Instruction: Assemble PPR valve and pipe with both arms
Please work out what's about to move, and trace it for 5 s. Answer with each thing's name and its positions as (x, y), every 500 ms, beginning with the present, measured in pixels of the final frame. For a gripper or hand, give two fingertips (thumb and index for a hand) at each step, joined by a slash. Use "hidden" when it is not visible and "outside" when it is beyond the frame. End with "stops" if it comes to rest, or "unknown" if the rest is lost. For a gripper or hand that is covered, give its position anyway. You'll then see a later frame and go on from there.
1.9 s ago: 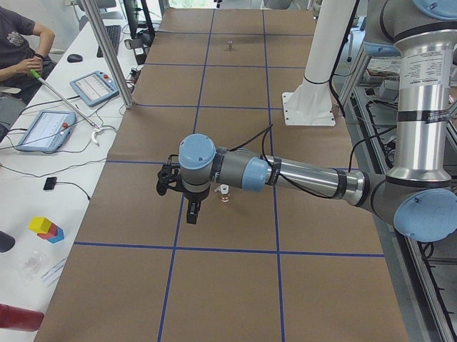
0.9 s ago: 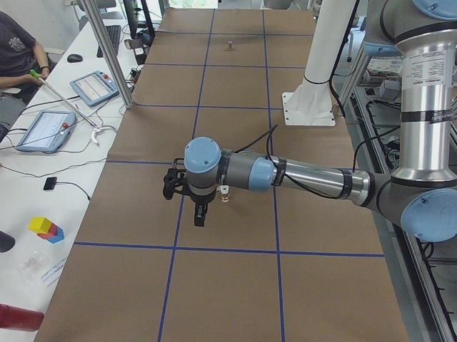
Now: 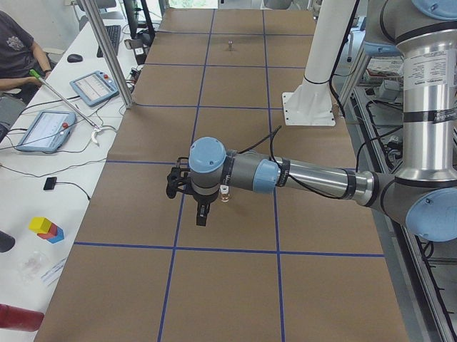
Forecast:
white and brass PPR valve: (224, 192) (224, 192) (224, 192) (224, 192) (224, 192) (224, 192) (224, 192) (224, 192) (224, 192) (219, 169) (213, 141)
robot's left gripper: (202, 220)/(207, 195) (202, 216)/(207, 191) (202, 212)/(207, 187) (207, 198)/(210, 176) (215, 193)/(218, 174) (221, 193)/(224, 175) (222, 195)/(225, 177) (222, 195)/(225, 178) (222, 195)/(225, 183) (223, 189)/(224, 182) (209, 151)/(210, 144)

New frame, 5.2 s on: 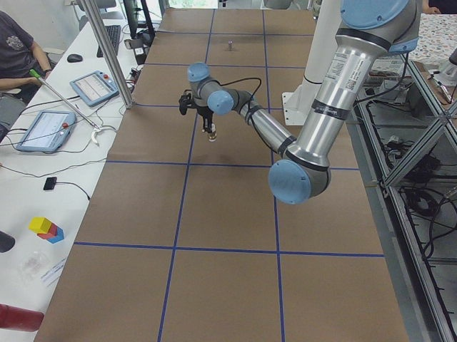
white and brass PPR valve: (211, 133) (212, 113) (214, 96) (214, 99) (214, 101) stops
robot's left gripper: (209, 135)/(210, 129) (213, 100)/(214, 95) (215, 93)/(215, 89) (214, 96)/(214, 92) (213, 97)/(213, 93) (213, 98)/(214, 94) (214, 98)/(214, 94) (214, 98)/(214, 94) (215, 100)/(215, 93) (215, 97)/(216, 89) (214, 110)/(215, 100)
robot's right gripper: (225, 9)/(222, 4) (225, 9)/(221, 5) (224, 10)/(221, 5) (224, 11)/(221, 6) (225, 11)/(221, 7) (225, 12)/(221, 7) (225, 12)/(221, 8) (225, 12)/(221, 8) (224, 12)/(221, 8) (223, 15)/(220, 11) (221, 33)/(220, 29)

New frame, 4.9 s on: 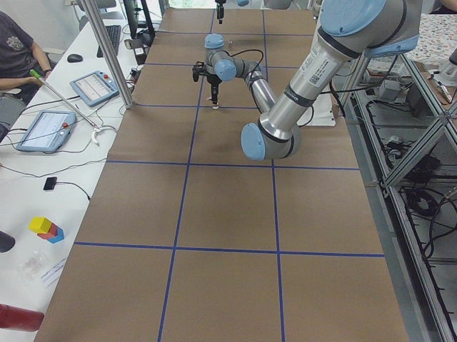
robot's left gripper: (214, 107)/(215, 97) (212, 116)/(214, 106) (211, 117)/(213, 106) (212, 118)/(214, 107) (212, 118)/(214, 108) (212, 119)/(214, 108) (212, 118)/(214, 108) (212, 118)/(214, 107) (212, 117)/(214, 106) (212, 120)/(214, 109) (209, 136)/(214, 124)
robot's right gripper: (221, 28)/(220, 24) (225, 45)/(225, 40) (230, 47)/(229, 42) (231, 47)/(231, 42) (232, 46)/(232, 42) (231, 47)/(231, 43) (231, 47)/(231, 43) (231, 46)/(231, 44) (230, 46)/(230, 44) (215, 45)/(216, 43) (209, 64)/(210, 62)

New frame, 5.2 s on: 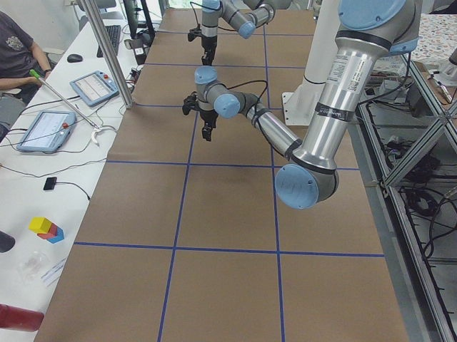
robot's right gripper: (208, 72)/(209, 70) (209, 84)/(210, 82) (209, 86)/(211, 83) (210, 86)/(212, 84) (211, 86)/(212, 84) (211, 86)/(213, 84) stops

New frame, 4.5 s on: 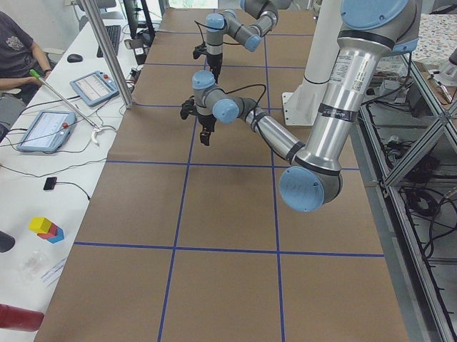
hand on the right: (44, 76)/(44, 81) (44, 76)/(44, 81) (44, 76)/(44, 81) (44, 76)/(44, 81) (44, 76)/(44, 81) (44, 76)/(44, 81) (44, 76)/(44, 81) (26, 51)/(27, 56) (4, 19)/(3, 22) (1, 16)/(0, 20) (1, 17)/(0, 20)
robot's left gripper: (207, 145)/(212, 132) (207, 145)/(212, 132) (207, 145)/(212, 132) (207, 146)/(212, 133) (207, 146)/(212, 133) (207, 146)/(212, 133) (207, 146)/(212, 133) (207, 145)/(212, 132) (202, 146)/(208, 132) (189, 168)/(197, 151) (183, 204)/(195, 186)
robot's right gripper: (214, 88)/(215, 85) (214, 88)/(216, 86) (214, 89)/(216, 86) (214, 89)/(215, 87) (214, 91)/(216, 88) (214, 91)/(216, 88) (212, 92)/(217, 85) (210, 86)/(215, 78) (211, 61)/(214, 54) (212, 43)/(214, 36) (215, 26)/(216, 21)

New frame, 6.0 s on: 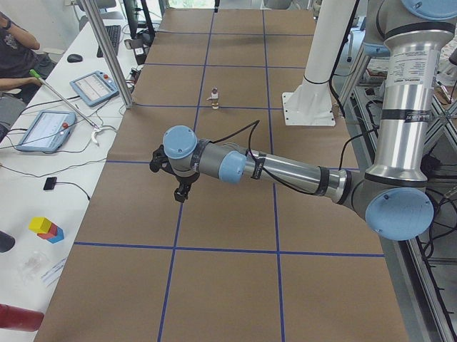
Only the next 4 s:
hand on the right: (1, 16)/(0, 19) (11, 37)/(9, 41) outside outside outside outside outside outside outside
robot's left gripper: (185, 196)/(196, 175) (182, 203)/(194, 182) (184, 199)/(197, 178) (191, 201)/(205, 179) (188, 204)/(202, 183) (185, 204)/(197, 182) (182, 197)/(190, 173) (180, 193)/(187, 170) (180, 194)/(187, 170)
robot's right gripper: (216, 13)/(216, 8) (218, 9)/(217, 3) (221, 8)/(220, 2) (222, 9)/(221, 4) (222, 7)/(221, 2) stops

